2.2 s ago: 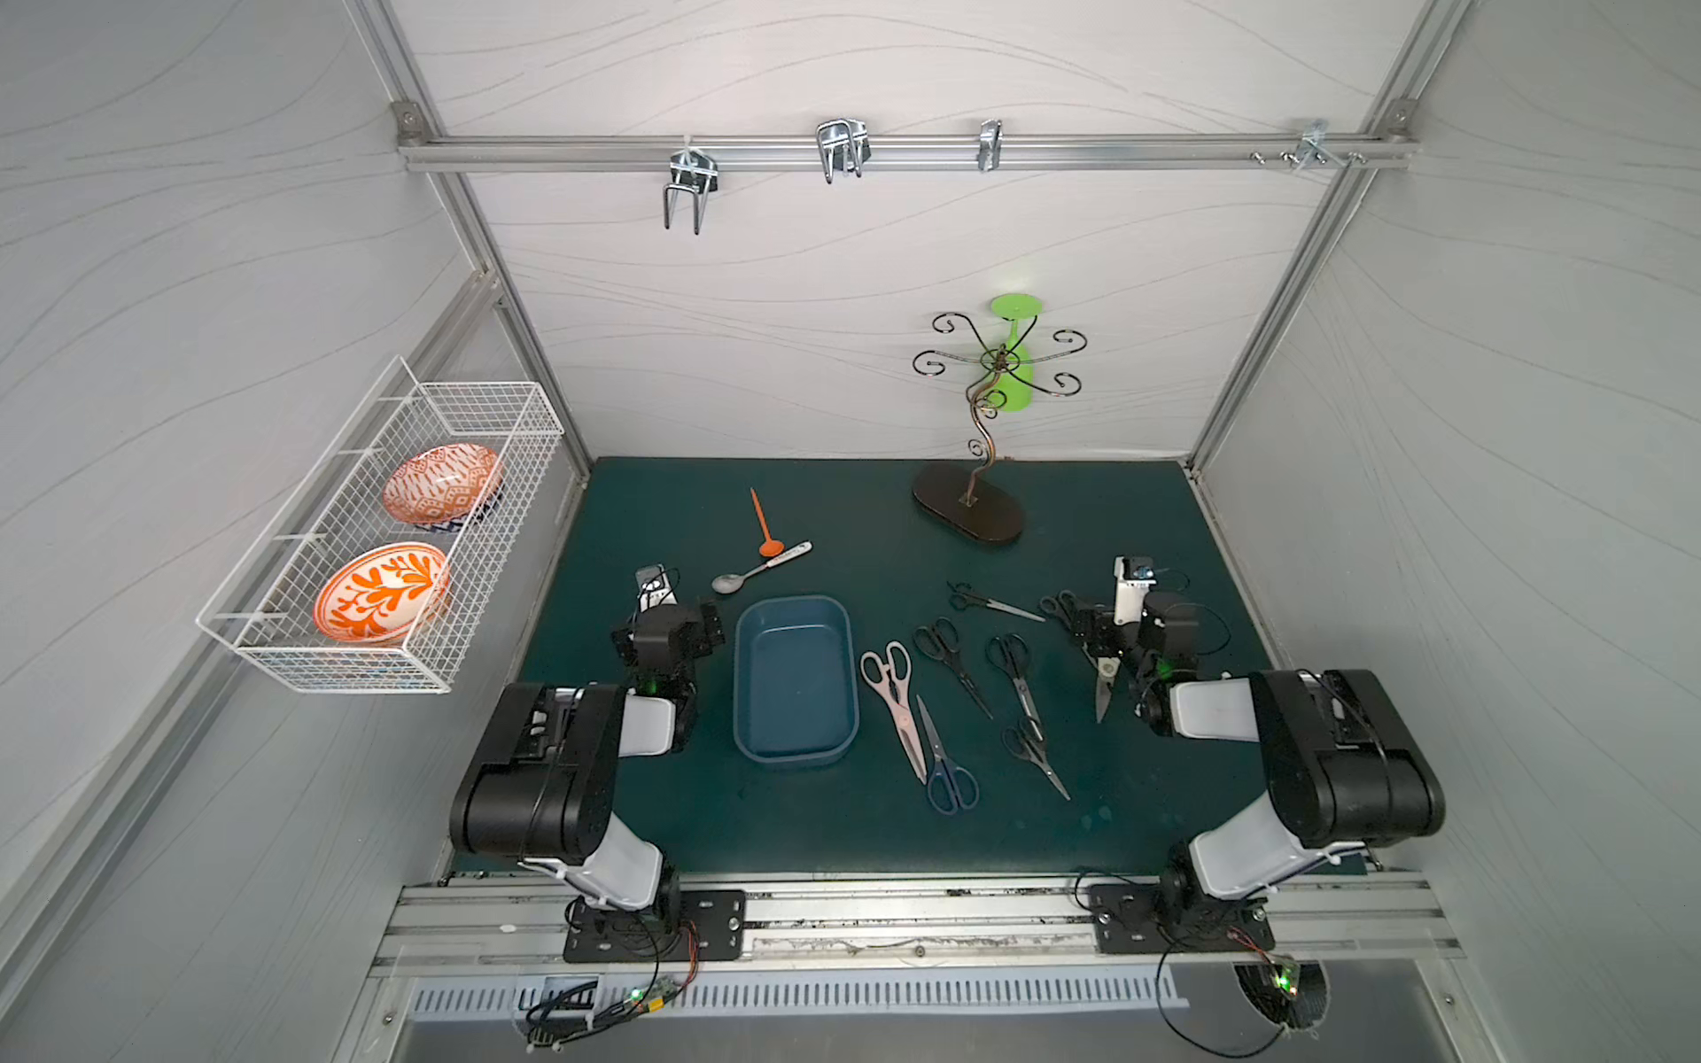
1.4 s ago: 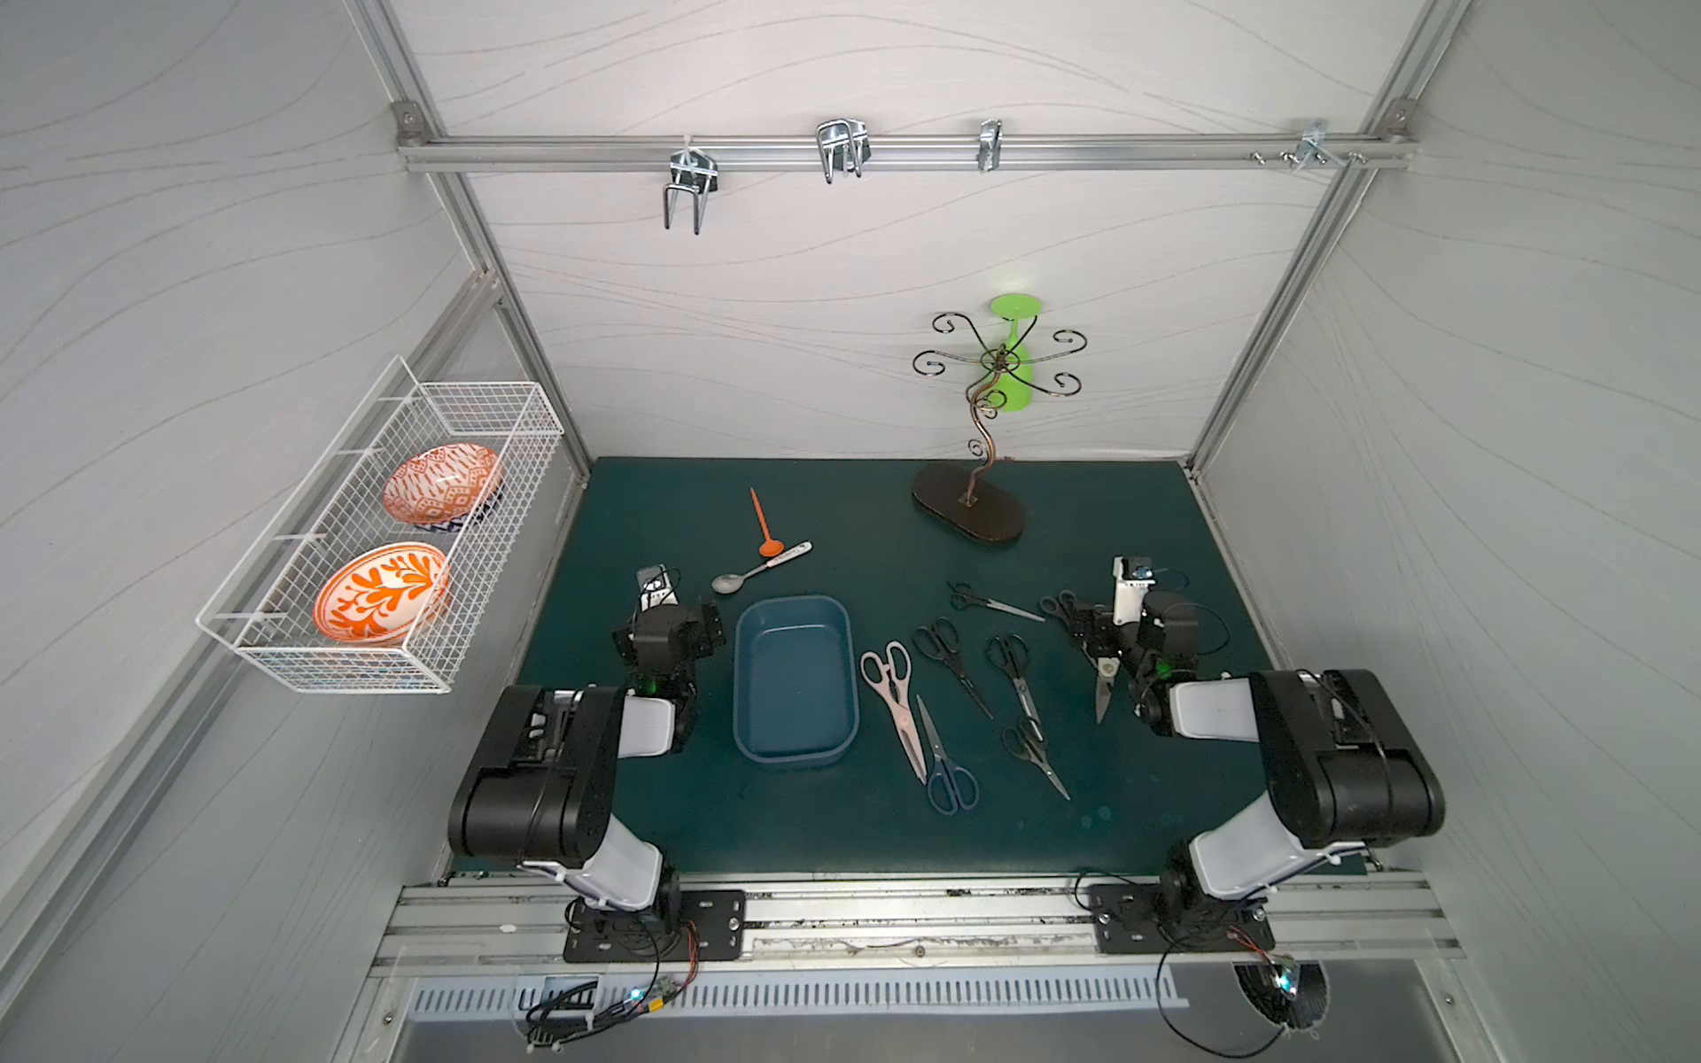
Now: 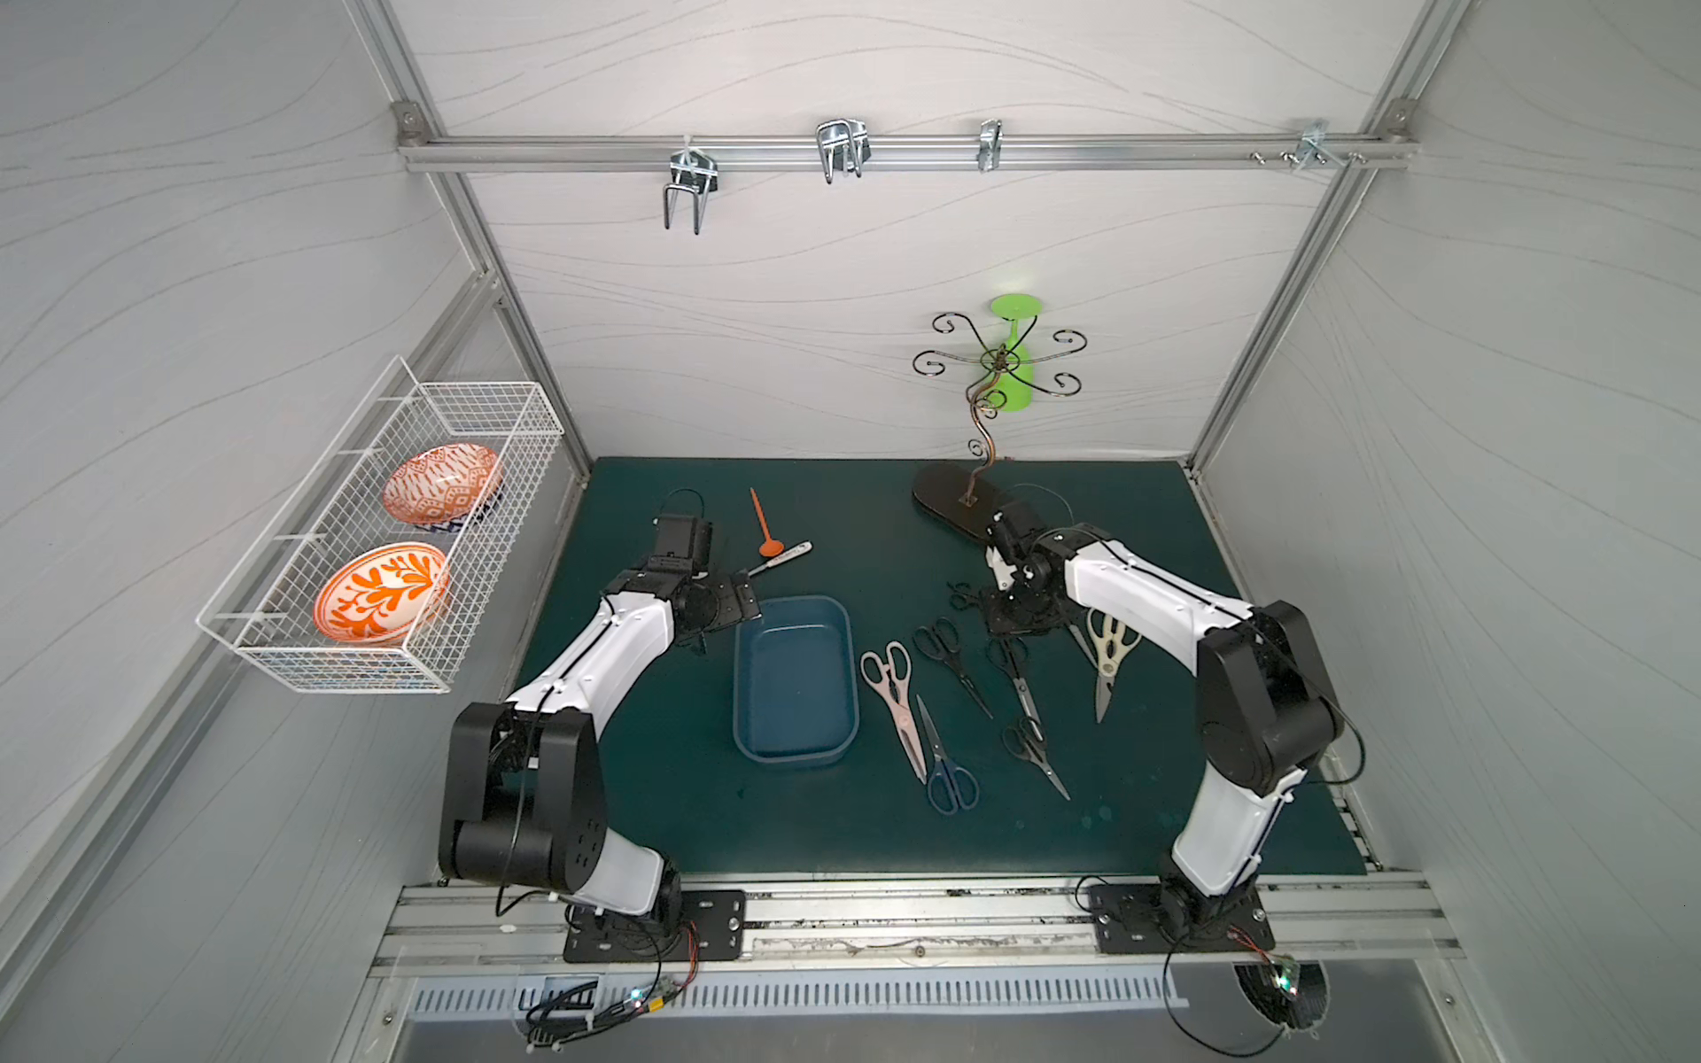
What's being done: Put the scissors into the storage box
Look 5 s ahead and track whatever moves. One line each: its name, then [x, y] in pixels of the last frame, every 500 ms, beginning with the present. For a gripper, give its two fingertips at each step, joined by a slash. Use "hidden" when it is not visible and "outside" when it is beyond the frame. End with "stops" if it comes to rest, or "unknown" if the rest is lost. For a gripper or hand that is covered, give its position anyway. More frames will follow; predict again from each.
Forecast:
black-handled scissors with silver blades: [1015, 678] [1015, 678] [1015, 678] [1017, 667] [948, 613] [842, 631] [803, 677] stops
left gripper: [760, 614]/[749, 582] [753, 614]/[743, 580] [750, 612]/[740, 579] [748, 611]/[737, 579] [736, 606]/[720, 575] [717, 597]/[697, 565] [710, 593]/[688, 561] [710, 593]/[688, 561] [711, 591]/[692, 559] [731, 592]/[715, 562] [754, 596]/[741, 567]
right gripper: [991, 635]/[1013, 635] [996, 654]/[1017, 652] [1000, 658]/[1014, 656] [1004, 646]/[1014, 644] [934, 598]/[945, 595] [830, 618]/[841, 617] [792, 658]/[803, 658] [787, 664]/[804, 666] [818, 632]/[837, 634] [925, 642]/[945, 643] [1029, 691]/[1051, 694]

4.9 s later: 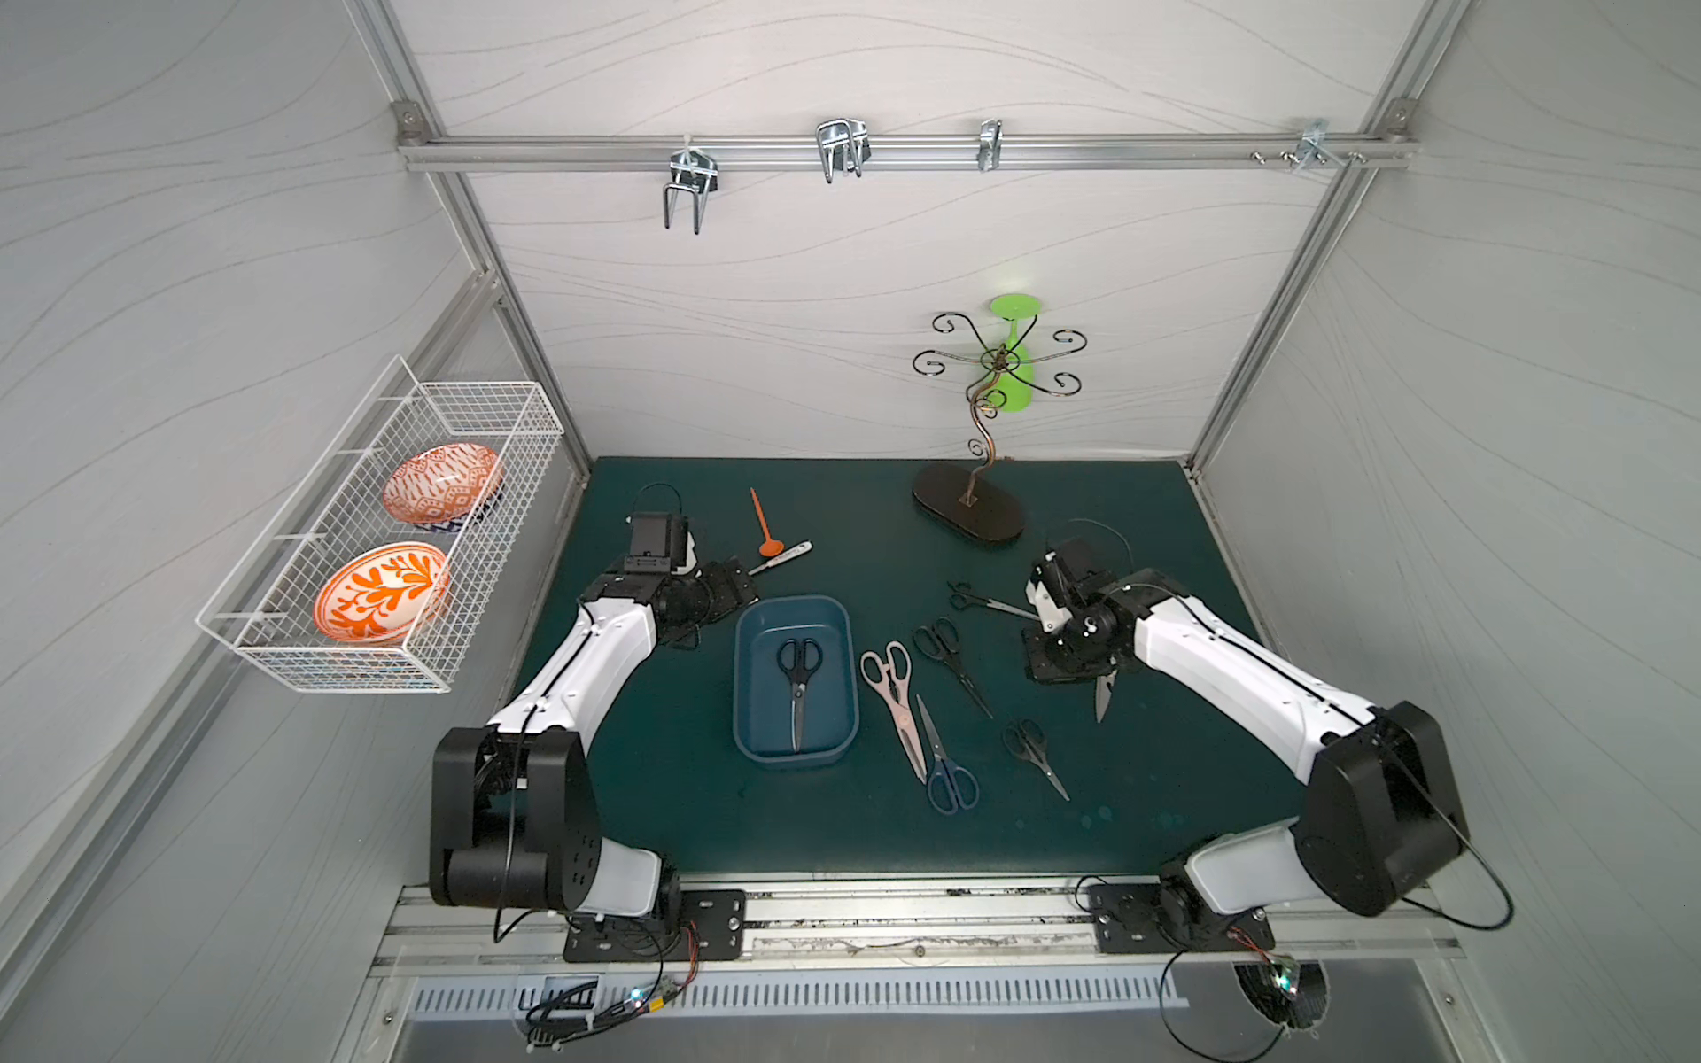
small black-handled scissors: [1037, 755] [1037, 755] [1037, 755] [1037, 755] [1024, 752] [1023, 736] [917, 664] [800, 686] stops
left gripper: [755, 595]/[741, 566] [752, 598]/[739, 569] [749, 599]/[738, 570] [749, 600]/[736, 571] [749, 601]/[736, 571] [749, 601]/[736, 571] [735, 600]/[720, 570] [710, 595]/[688, 563] stops
right gripper: [1029, 680]/[1050, 683] [1031, 720]/[1053, 723] [1024, 731]/[1044, 731] [1021, 736]/[1039, 736] [1021, 736]/[1032, 736] [1021, 720]/[1031, 720] [914, 657]/[924, 657] [795, 681]/[805, 681] [795, 684]/[805, 684] [795, 684]/[807, 685] [822, 685]/[841, 686]

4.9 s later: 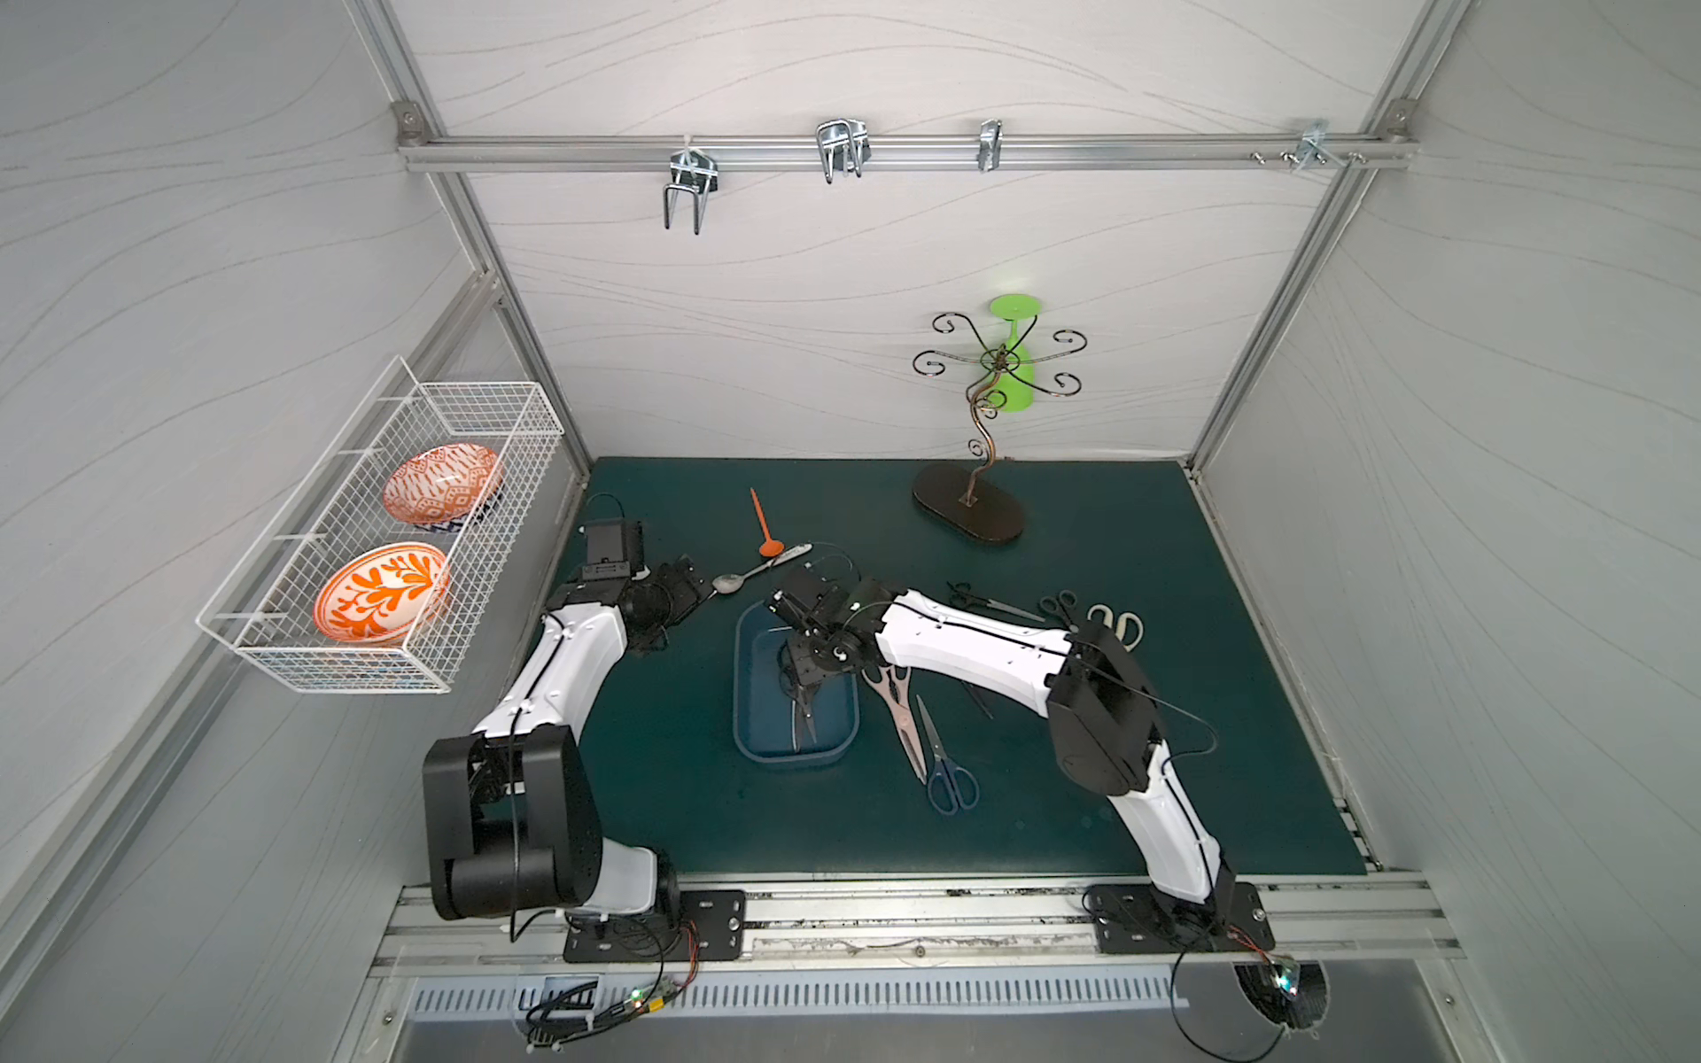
blue-handled scissors: [944, 765] [944, 765] [944, 765] [944, 765] [948, 764] [960, 754] [962, 750] [959, 736] [944, 692] [858, 643] [801, 678]
right gripper: [795, 678]/[813, 680] [930, 712]/[952, 707] [991, 789]/[1013, 781] [965, 787]/[986, 779] [961, 785]/[979, 777] [975, 771]/[987, 765] [978, 765]/[988, 760] [975, 763]/[985, 758] [964, 725]/[974, 719] [874, 683]/[885, 678] [810, 705]/[820, 700]

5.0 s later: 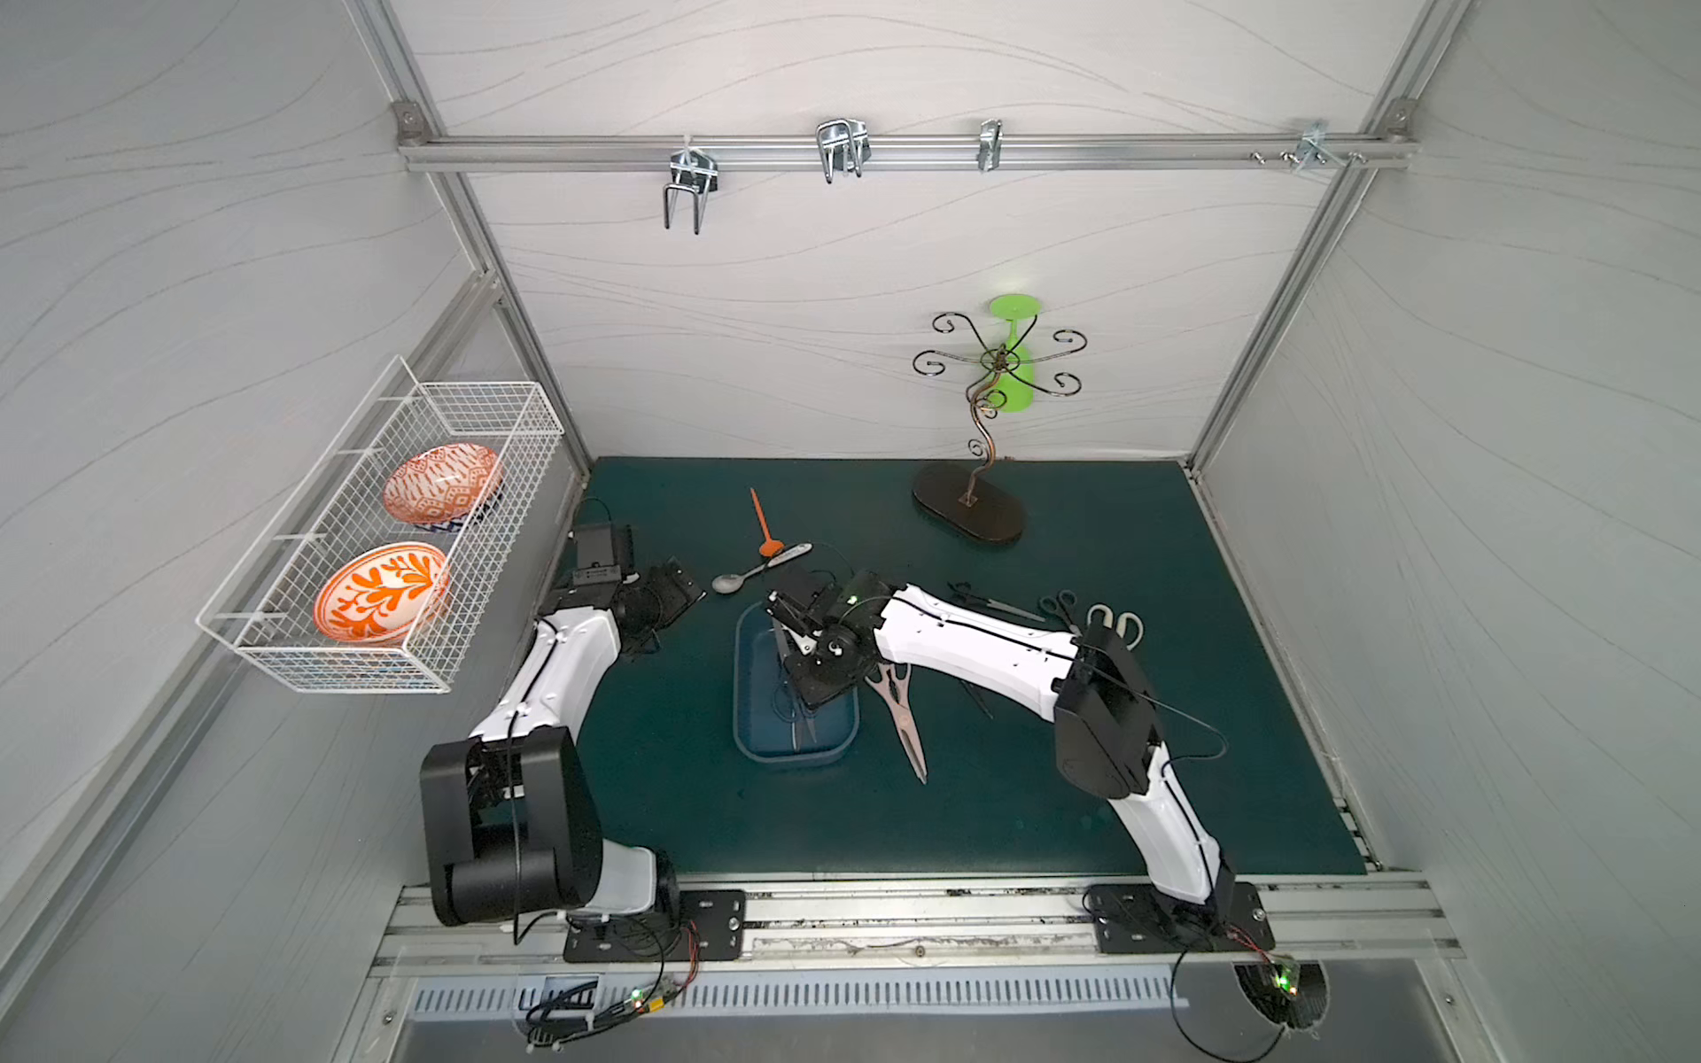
blue-handled scissors: [797, 680] [797, 694] [787, 710] stops
pink scissors: [896, 702] [896, 702] [896, 702] [896, 702] [896, 702] [896, 702] [898, 704] [898, 704] [904, 707] [891, 690] [851, 660]
right gripper: [805, 707]/[816, 702] [805, 715]/[816, 710] [800, 712]/[821, 707] [839, 631]/[860, 626] [896, 645]/[917, 644] [896, 665]/[917, 662] [893, 667]/[912, 664] [893, 667]/[907, 664] [896, 667]/[904, 664] [887, 650]/[895, 647] [855, 622]/[863, 619]

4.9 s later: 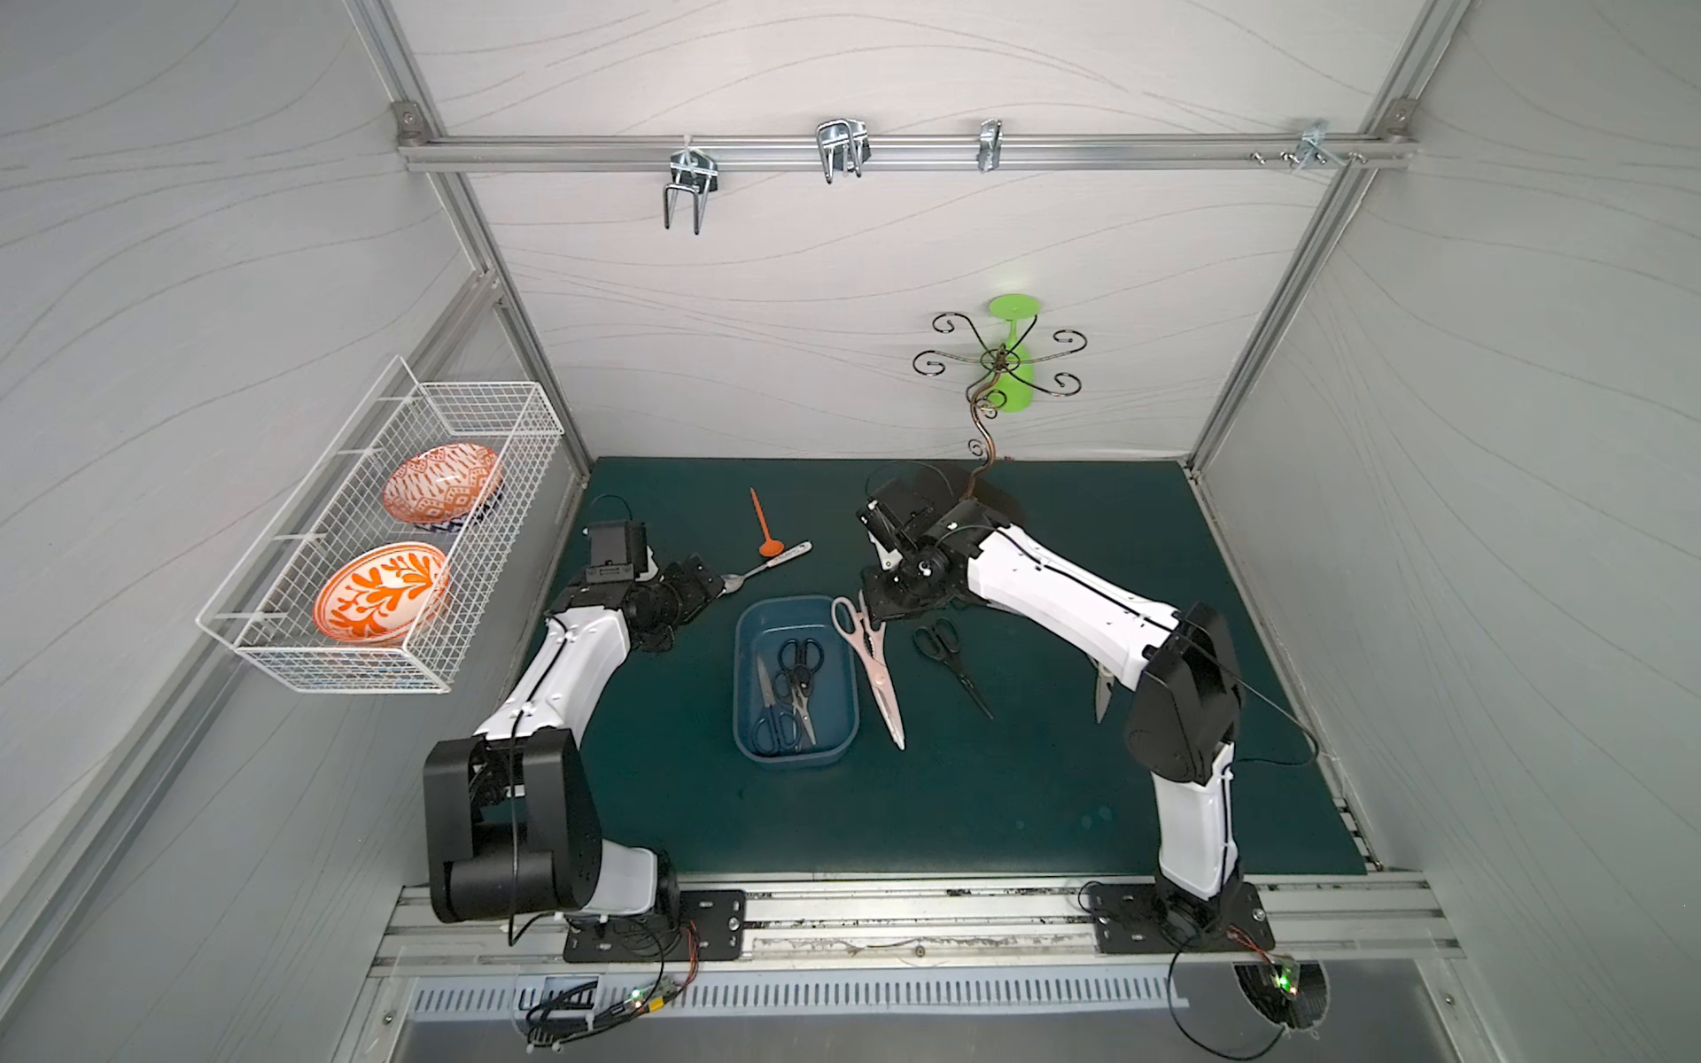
pink scissors: [869, 659] [800, 664] stops
left gripper: [720, 587]/[699, 558] [702, 587]/[683, 558] [699, 585]/[680, 555] [699, 585]/[680, 555] [701, 585]/[683, 555] [740, 583]/[721, 555] stops
right gripper: [872, 619]/[880, 617] [811, 630]/[819, 627] [813, 640]/[821, 638] [809, 643]/[826, 647] [817, 605]/[835, 612] [893, 580]/[912, 588] [928, 615]/[947, 620] [916, 637]/[937, 640] [912, 649]/[933, 650] stops

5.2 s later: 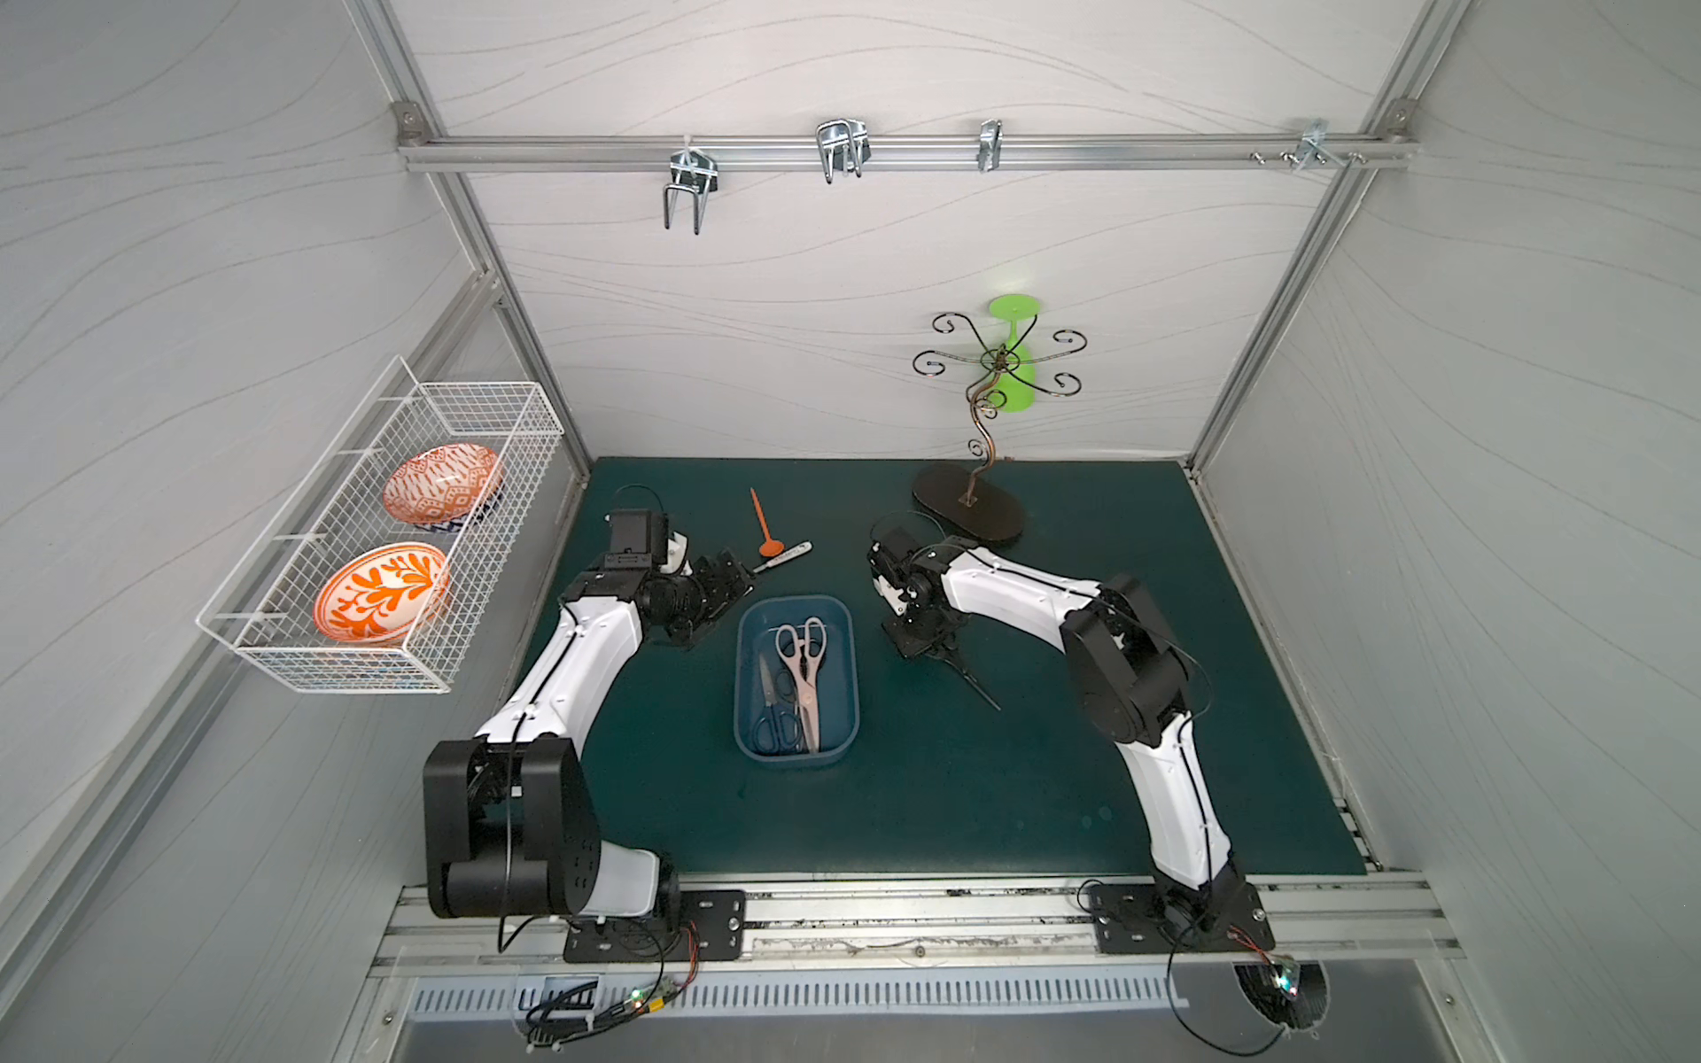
all-black scissors: [952, 662] [952, 659] [906, 644] [835, 650] [821, 662] stops
left gripper: [749, 582]/[731, 555] [747, 582]/[728, 555] [733, 587]/[713, 561] [718, 592]/[697, 565] [714, 593]/[692, 566] [712, 593]/[691, 566] [716, 593]/[695, 567] stops
right gripper: [912, 654]/[922, 651] [912, 651]/[922, 648] [869, 632]/[880, 631] [811, 628]/[822, 628] [800, 641]/[813, 643] [800, 659]/[816, 662] [859, 608]/[876, 612] [918, 558]/[937, 563] [937, 562]/[956, 566] [946, 579]/[965, 583] [952, 590]/[970, 593]

